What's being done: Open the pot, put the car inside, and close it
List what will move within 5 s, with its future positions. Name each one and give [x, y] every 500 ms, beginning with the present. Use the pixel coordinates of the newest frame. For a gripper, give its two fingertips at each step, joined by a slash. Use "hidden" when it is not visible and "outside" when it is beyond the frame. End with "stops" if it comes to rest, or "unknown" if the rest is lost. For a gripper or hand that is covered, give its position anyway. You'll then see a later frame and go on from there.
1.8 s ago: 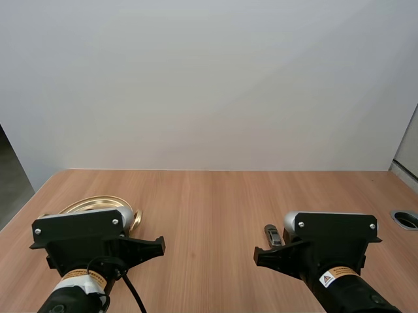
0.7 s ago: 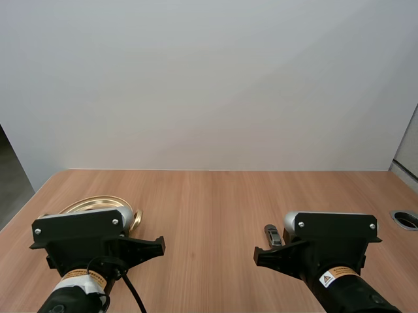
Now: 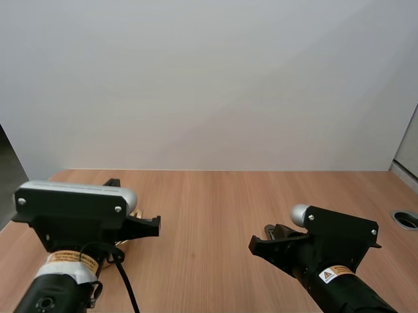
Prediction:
gold lid with black knob: [89, 225] [89, 225] [89, 225] [89, 225] [89, 225] [89, 225] [89, 225] [89, 225] [89, 225] [94, 195] [99, 134]
robot's left gripper: [115, 186]/[115, 186] [40, 129]/[40, 129] [12, 86]/[12, 86] [61, 115]/[61, 115] [81, 115]/[81, 115] [80, 123]/[85, 126] [69, 187]/[99, 205] [64, 203]/[95, 216] [73, 214]/[100, 222] [84, 211]/[97, 215] [96, 116]/[110, 118]
robot's right gripper: [280, 233]/[280, 233] [274, 240]/[274, 240] [299, 216]/[299, 216] [323, 133]/[323, 133] [323, 67]/[323, 67] [296, 158]/[296, 158] [285, 176]/[303, 169] [286, 183]/[303, 176] [286, 185]/[303, 178] [288, 184]/[302, 179] [275, 203]/[306, 196]

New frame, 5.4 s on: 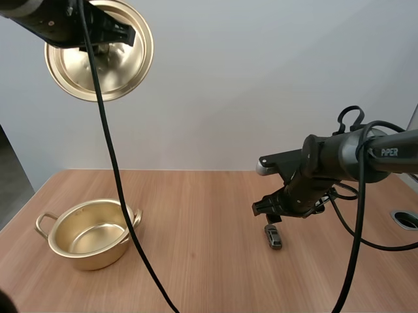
gold lid with black knob: [99, 50] [100, 16] [104, 0] hidden hidden hidden hidden [0, 0] [37, 88] [84, 198] [94, 221]
dark gray toy car: [273, 237] [273, 237] [274, 236] [244, 189] [136, 134] [95, 218] [98, 238] [99, 237] hidden hidden hidden
robot's left gripper: [87, 38]/[104, 42] [84, 0]/[103, 5] outside outside outside outside outside outside [27, 91]/[48, 95] [88, 204]/[101, 204] [91, 218]/[104, 218]
robot's right gripper: [270, 220]/[299, 214] [263, 229]/[290, 223] [268, 238]/[286, 233] [239, 194]/[250, 190] [141, 136]/[153, 132] [83, 221]/[93, 209] [90, 237]/[99, 224] [107, 183]/[107, 183] [192, 89]/[192, 89] [289, 25]/[289, 25] [303, 36]/[303, 36]

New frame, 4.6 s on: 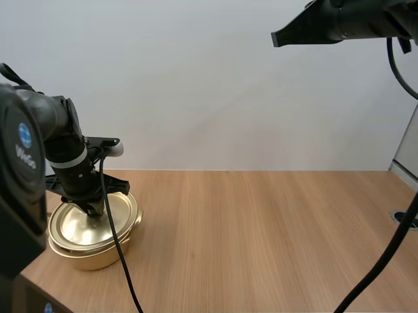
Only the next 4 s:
robot's left gripper: [90, 209]/[102, 210] [89, 217]/[105, 218] [83, 181]/[118, 179] [89, 141]/[129, 137] [119, 205]/[158, 213] [107, 224]/[147, 221] stops
robot's right gripper: [304, 22]/[304, 22] [303, 39]/[303, 39] [313, 56]/[313, 56] [306, 119]/[306, 119] [301, 198]/[301, 198] [286, 217]/[286, 217] [284, 233]/[284, 233] [288, 229]/[288, 229] [299, 232]/[299, 232]

